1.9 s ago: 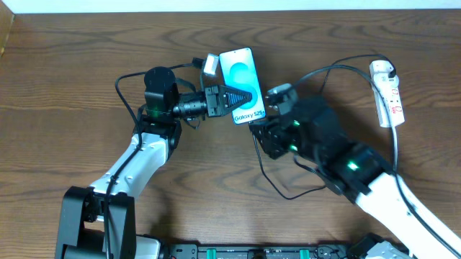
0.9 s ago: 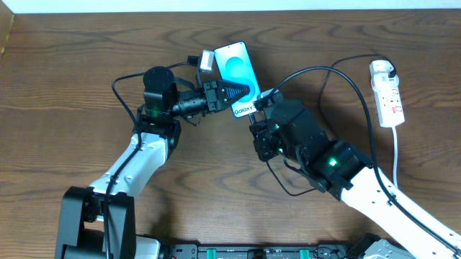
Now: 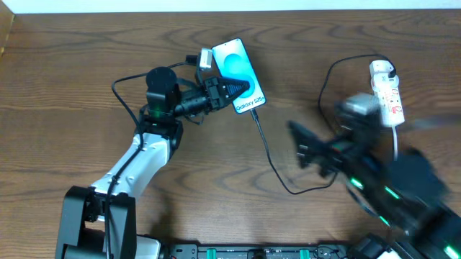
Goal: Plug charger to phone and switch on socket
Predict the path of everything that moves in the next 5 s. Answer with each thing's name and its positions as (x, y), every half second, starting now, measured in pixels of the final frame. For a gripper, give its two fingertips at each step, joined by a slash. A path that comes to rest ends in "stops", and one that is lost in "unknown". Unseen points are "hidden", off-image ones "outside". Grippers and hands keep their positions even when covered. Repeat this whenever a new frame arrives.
Galaxy smartphone with blue screen: (239, 76) (268, 71) (267, 103) (261, 108) stops
black charging cable: (321, 126) (326, 126) (327, 133) stops
left gripper: (250, 85)/(248, 89) (276, 81)/(272, 84) (274, 112)/(268, 113) (267, 116)/(261, 117) (266, 116)/(260, 117) (265, 116)/(259, 117) (263, 116)/(257, 117) (263, 116)/(257, 117) (264, 117)/(257, 117) (264, 117)/(257, 117) (260, 117)/(254, 118)
right gripper: (289, 122)/(337, 106) (339, 131)/(394, 122) (335, 137)/(390, 129) (335, 139)/(390, 132) (335, 150)/(387, 142) (337, 161)/(385, 151) (339, 166)/(385, 155) stops

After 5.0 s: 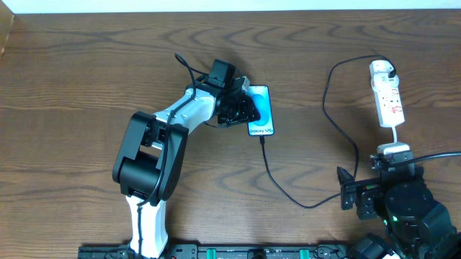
left gripper: (260, 117)/(254, 118) (245, 107)/(240, 109) (230, 97)/(227, 101) (199, 112)/(196, 116) (158, 141)/(122, 147) (133, 154)/(72, 164) (151, 120)/(97, 130) (133, 92)/(75, 106) (126, 142)/(66, 164) (123, 174)/(62, 200) (125, 181)/(66, 204)
right gripper: (339, 166)/(385, 155) (338, 166)/(385, 155) (338, 166)/(385, 155) (334, 158)/(384, 149) (326, 138)/(356, 128) (292, 131)/(298, 129) (316, 135)/(321, 132) (339, 155)/(342, 152) (348, 146)/(351, 142) (353, 139)/(356, 136) (352, 137)/(355, 134)

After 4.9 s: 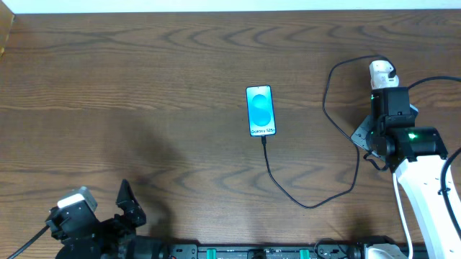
left gripper: (125, 179)/(65, 203) (128, 189)/(71, 207) stops
right gripper: (352, 137)/(355, 134) (353, 137)/(356, 134) (379, 142)/(381, 139) (389, 129)/(391, 125) (399, 116)/(401, 112) (407, 103)/(408, 99) (402, 91)/(404, 88) (397, 85)/(399, 82) (392, 79)/(394, 77) (390, 77)/(391, 74) (386, 78)/(388, 75)

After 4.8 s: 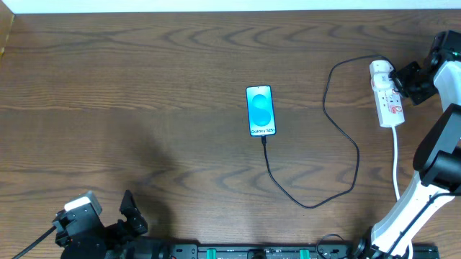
right gripper: (389, 77)/(390, 74) (382, 80)/(384, 77) (375, 84)/(377, 80) (370, 91)/(371, 87) (364, 98)/(365, 94) (367, 112)/(383, 105) (375, 129)/(415, 119) (382, 147)/(448, 133) (392, 180)/(454, 172) (401, 213)/(460, 210) (385, 167)/(447, 160)

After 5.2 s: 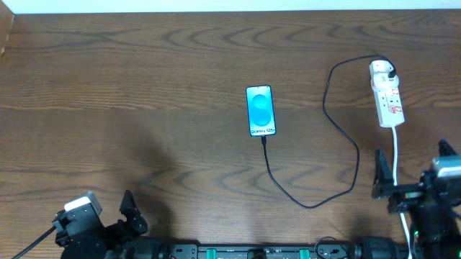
right gripper: (379, 148)/(442, 140) (366, 144)/(424, 136) (353, 139)/(405, 132) (349, 140)/(397, 135) (350, 143)/(396, 139) (349, 143)/(394, 139) (362, 142)/(407, 145) (359, 140)/(403, 145) (355, 141)/(400, 144) stops

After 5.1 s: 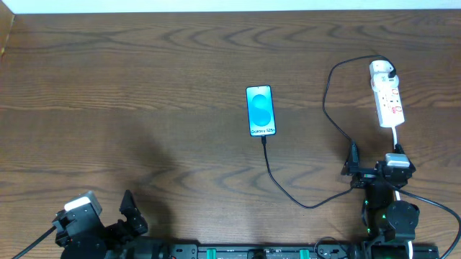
left gripper: (128, 189)/(71, 207) (129, 180)/(74, 201) (131, 171)/(78, 194) (137, 153)/(91, 174) (143, 138)/(104, 153) (152, 138)/(112, 148) (161, 141)/(121, 147) (166, 142)/(125, 145) stops

